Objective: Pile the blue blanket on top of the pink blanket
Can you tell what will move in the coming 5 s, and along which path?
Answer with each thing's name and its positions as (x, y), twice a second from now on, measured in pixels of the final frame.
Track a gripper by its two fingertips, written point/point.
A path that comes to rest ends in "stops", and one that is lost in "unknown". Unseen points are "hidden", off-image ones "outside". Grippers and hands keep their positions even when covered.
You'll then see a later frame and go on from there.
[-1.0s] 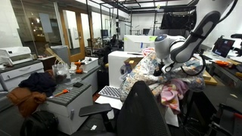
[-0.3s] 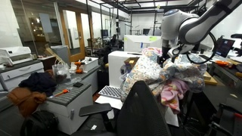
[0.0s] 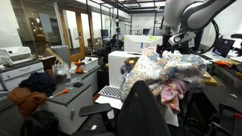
gripper: (171, 53)/(161, 57) (167, 47)/(156, 50) (164, 61)/(154, 64) (162, 66)/(152, 70) (161, 61)/(151, 65) (172, 50)/(161, 52) (185, 50)/(173, 49) (185, 63)/(173, 59) (172, 77)/(162, 71) (167, 82)/(157, 76) (170, 79)/(159, 75)

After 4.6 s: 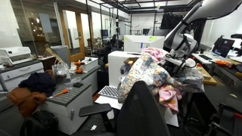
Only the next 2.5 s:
gripper: (167, 82)/(157, 76) (172, 77)/(160, 74) (178, 64)/(165, 63) (185, 43)/(171, 44) (190, 35)/(176, 37) (193, 30)/(185, 33)

